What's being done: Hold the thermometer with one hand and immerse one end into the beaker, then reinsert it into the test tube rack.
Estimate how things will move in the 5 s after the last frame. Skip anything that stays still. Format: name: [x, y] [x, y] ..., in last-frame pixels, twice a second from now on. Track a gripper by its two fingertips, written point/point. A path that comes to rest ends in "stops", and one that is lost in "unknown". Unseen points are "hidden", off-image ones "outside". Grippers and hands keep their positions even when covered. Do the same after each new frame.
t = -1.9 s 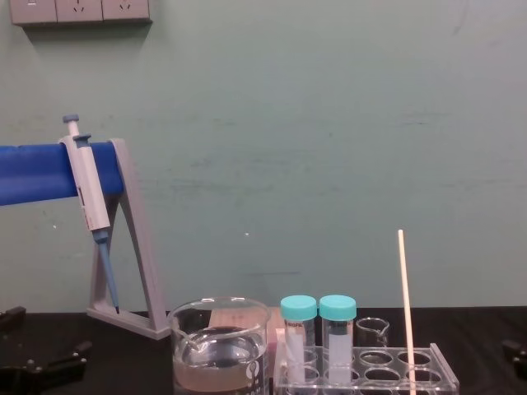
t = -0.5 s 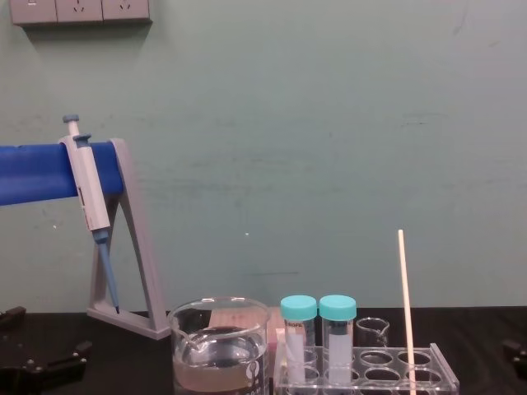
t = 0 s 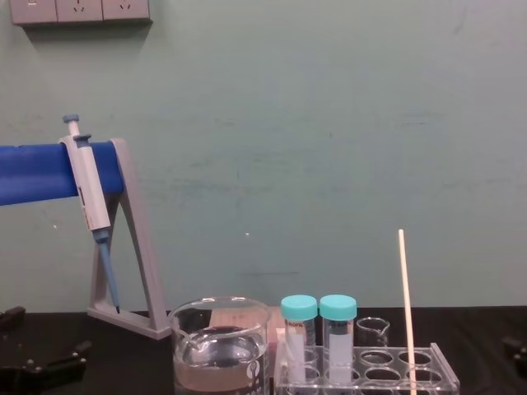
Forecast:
wooden stick thermometer: [408, 329] [408, 329] [408, 329] [408, 329] [408, 329] [408, 329] [408, 329] [408, 329] [410, 317] [414, 287] [418, 257]
right gripper: [506, 346]/[525, 332] outside [497, 273]/[525, 287] [442, 269]/[496, 289] [399, 282]/[454, 297] [373, 281]/[427, 295] [363, 283]/[415, 297] [372, 287]/[404, 295] [383, 277]/[398, 281] [386, 249]/[400, 252] [389, 220]/[402, 223]

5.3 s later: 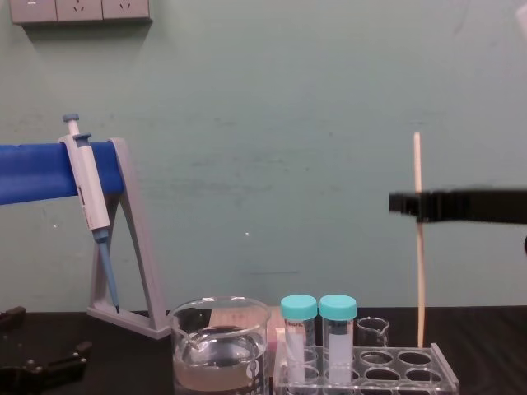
wooden stick thermometer: [420, 239] [411, 154] [352, 134] [258, 157] [228, 202] [214, 252] [213, 282] [214, 290] stops
right gripper: [391, 202]/[403, 205] [383, 114]/[396, 119] [323, 94]/[336, 98] [229, 118]/[241, 121] [199, 162]/[209, 165] [185, 211]/[194, 213] [184, 241]/[194, 243] [185, 249]/[195, 252] stops

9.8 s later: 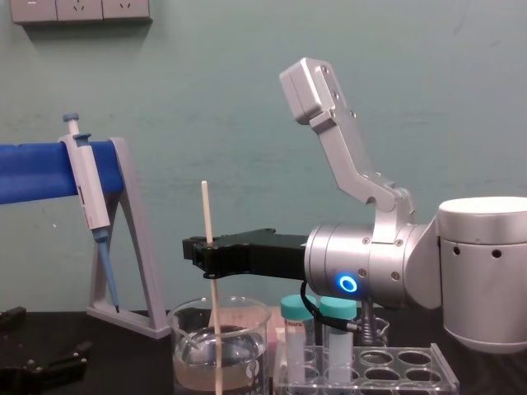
wooden stick thermometer: [214, 290] [221, 233] [267, 145] [357, 162] [415, 191] [418, 221] [411, 236] [404, 259] [402, 280] [402, 299] [400, 308]
right gripper: [184, 249]/[194, 252] [193, 191]/[203, 194] [241, 107]/[253, 109] [330, 125]/[342, 127] [386, 154]/[399, 156] [388, 184]/[401, 186] [380, 198]/[393, 200] [373, 222]/[386, 223] [371, 243]/[384, 244] [372, 263]/[385, 264] [368, 273]/[387, 270]

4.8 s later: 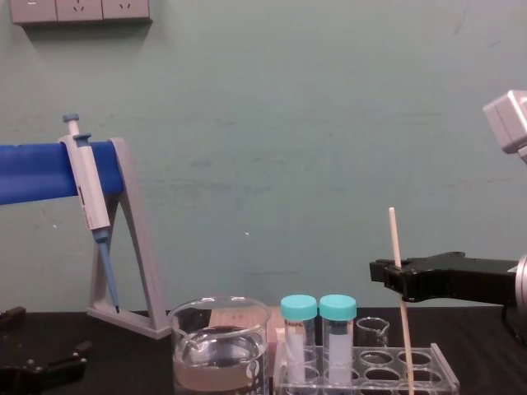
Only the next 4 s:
wooden stick thermometer: [403, 308] [394, 309] [389, 312] [392, 326] stops
right gripper: [372, 272]/[385, 273] [361, 274]/[390, 264] [353, 278]/[399, 261] [375, 263]/[425, 246] [400, 257]/[452, 242] [454, 290]/[519, 278] [459, 322]/[525, 312] stops

